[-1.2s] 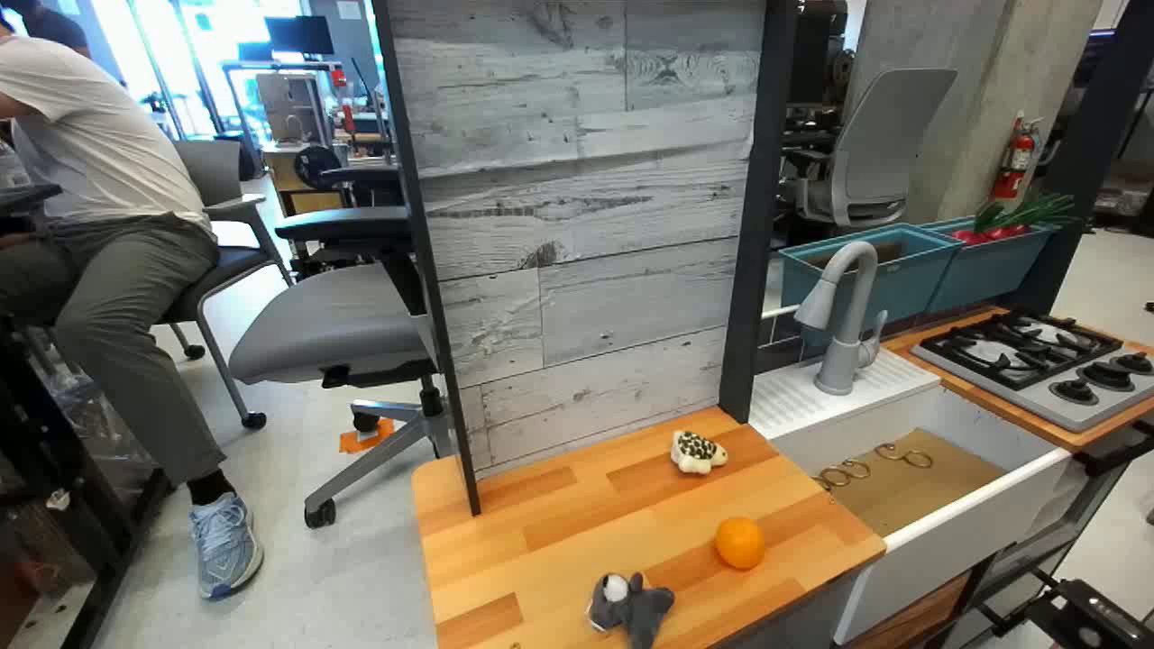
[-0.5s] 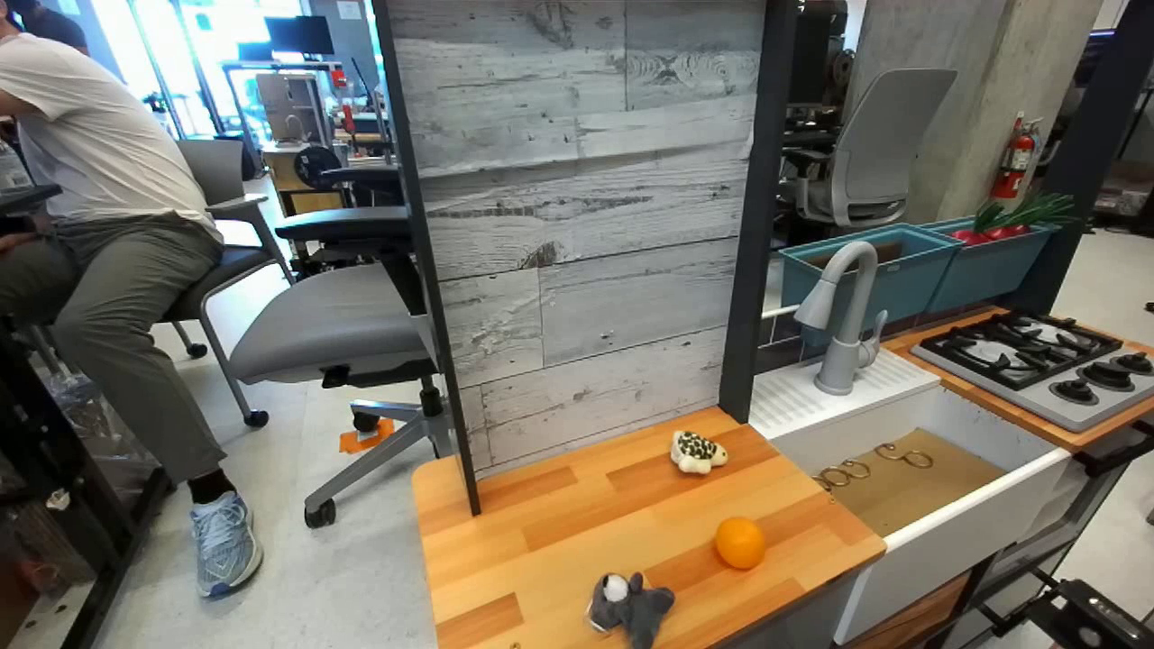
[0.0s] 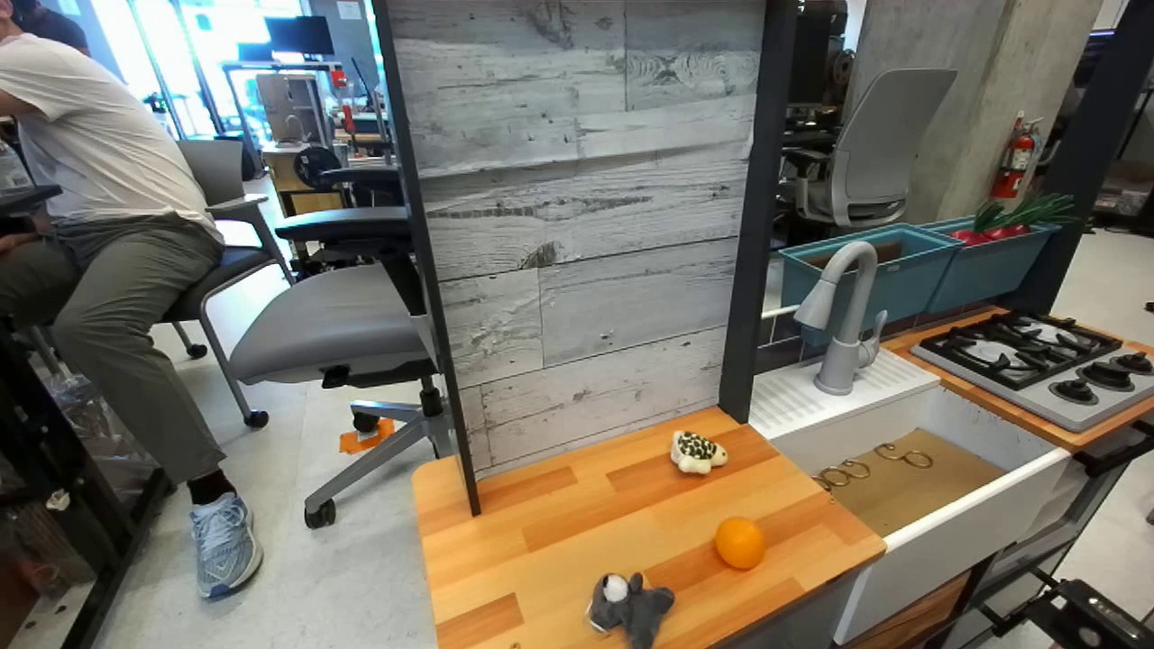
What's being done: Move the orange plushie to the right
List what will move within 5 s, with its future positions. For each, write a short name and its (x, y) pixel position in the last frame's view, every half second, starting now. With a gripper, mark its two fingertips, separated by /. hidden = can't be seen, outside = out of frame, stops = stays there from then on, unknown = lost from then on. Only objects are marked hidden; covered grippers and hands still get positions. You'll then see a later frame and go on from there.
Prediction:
orange plush ball: (739, 543) (739, 543) (739, 543) (739, 543) (739, 543) (739, 543) (739, 543) (747, 525) (756, 505) (775, 485) (829, 483)
gripper: outside outside (1078, 278)/(957, 336) (909, 373)/(810, 419) (842, 449)/(756, 501) (814, 490)/(739, 548) (783, 499)/(717, 558) (764, 538)/(726, 573) (765, 535)/(733, 563) (797, 487)/(760, 511) (864, 484)/(825, 506)

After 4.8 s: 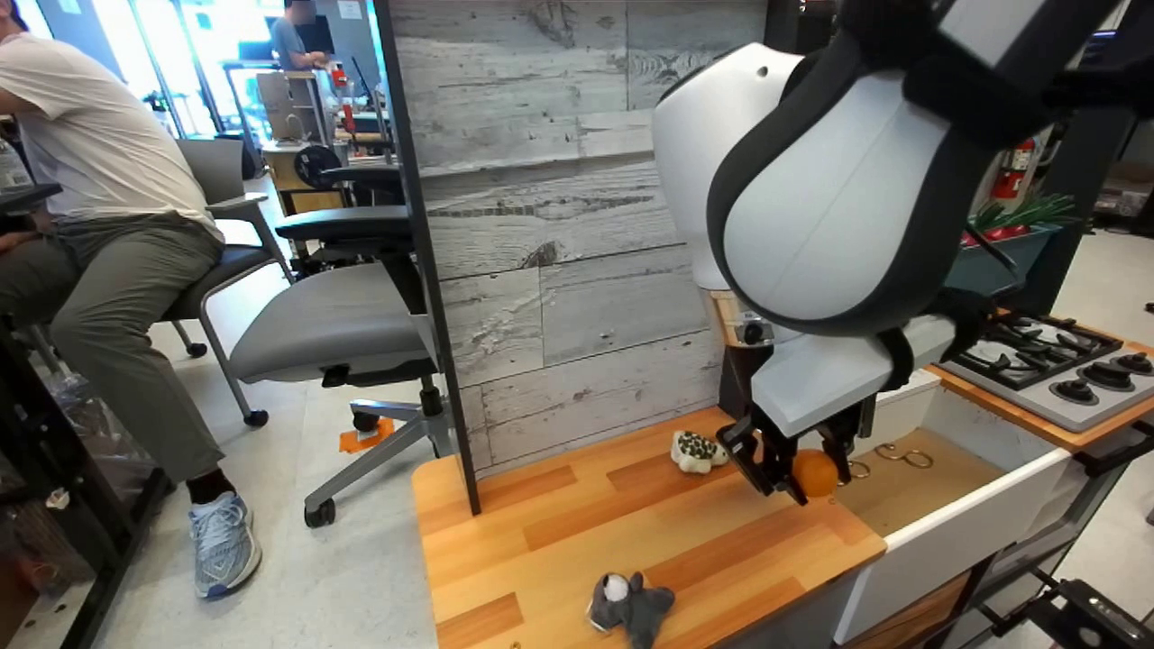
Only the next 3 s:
orange plush ball: (813, 474) (851, 495) (849, 510) (824, 507) (812, 506) stops
gripper: (838, 479)/(799, 502) (881, 502)/(843, 525) (880, 514)/(844, 539) (858, 510)/(823, 533) (835, 508)/(799, 532) (851, 481)/(778, 528) (789, 433)/(693, 476)

